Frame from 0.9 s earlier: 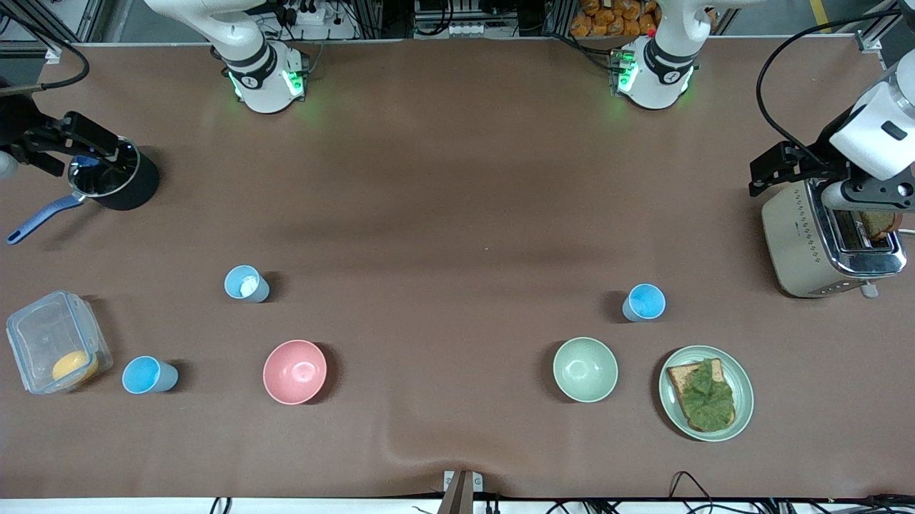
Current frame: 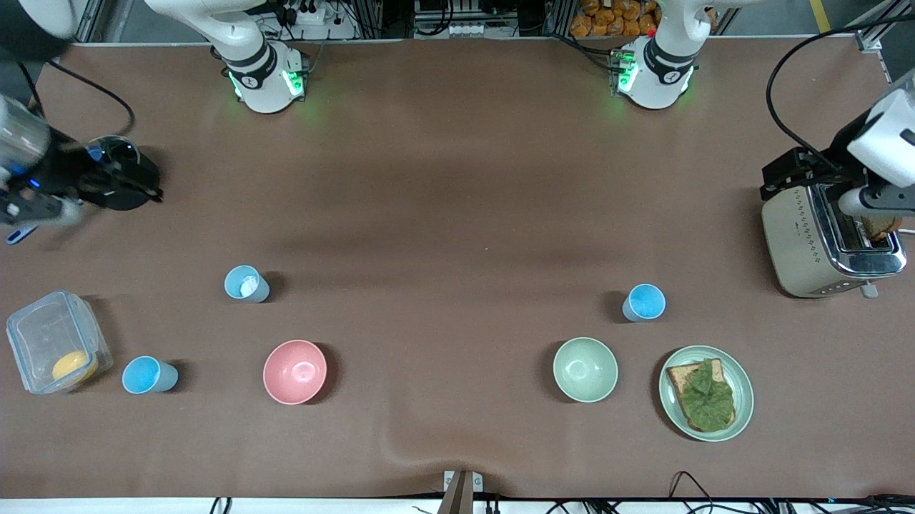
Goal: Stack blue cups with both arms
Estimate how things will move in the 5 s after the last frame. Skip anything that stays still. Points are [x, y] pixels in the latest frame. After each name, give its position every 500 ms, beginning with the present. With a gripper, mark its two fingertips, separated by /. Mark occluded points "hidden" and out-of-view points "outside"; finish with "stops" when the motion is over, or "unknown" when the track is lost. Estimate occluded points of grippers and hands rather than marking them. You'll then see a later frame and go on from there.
pale blue cup: [246, 284] [246, 284] [246, 284] [246, 284] [246, 284] [254, 280] [296, 284] [406, 246] [466, 229] [478, 229] [477, 231]
bright blue cup: [643, 303] [643, 303] [643, 303] [643, 303] [643, 303] [643, 303] [643, 303] [655, 313] [661, 317] [663, 318] [643, 299]
robot's left gripper: [763, 197]/[823, 198] [761, 230]/[809, 228] [713, 262]/[757, 260] [681, 291]/[723, 287] [651, 304]/[690, 300] [648, 304]/[682, 297] [651, 301]/[658, 299] [662, 310]/[664, 309] [672, 315]/[674, 314] [675, 316]/[677, 316] [666, 301]/[668, 301]
robot's right gripper: [108, 201]/[159, 197] [174, 253]/[217, 248] [192, 274]/[226, 270] [199, 279]/[227, 275] [215, 280]/[238, 277] [235, 279]/[236, 279] [264, 286]/[265, 285] [388, 246]/[389, 246] [458, 219]/[459, 219] [460, 226]/[461, 226] [453, 227]/[469, 226]

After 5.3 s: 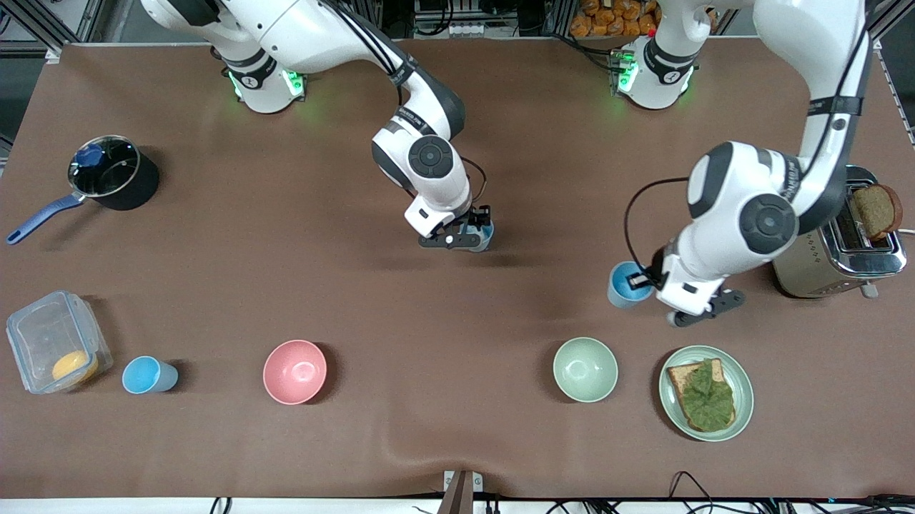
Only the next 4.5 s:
bright blue cup: [628, 284] [570, 261] [523, 247] [477, 233] [472, 225] stops
robot's left gripper: [637, 281]/[639, 281] [583, 259]/[585, 258] [523, 237]/[525, 236] [487, 231]/[489, 230] [484, 221]/[486, 220] [487, 219]/[489, 218] [472, 233]/[498, 222] [574, 278]/[614, 255] [705, 249]/[756, 235] [784, 182]/[846, 178]
robot's right gripper: [447, 228]/[477, 228] [427, 235]/[469, 233] [292, 224]/[343, 222] [148, 219]/[200, 223] [126, 223]/[176, 224] [93, 227]/[144, 225] [99, 228]/[150, 225] [123, 225]/[177, 219] stops

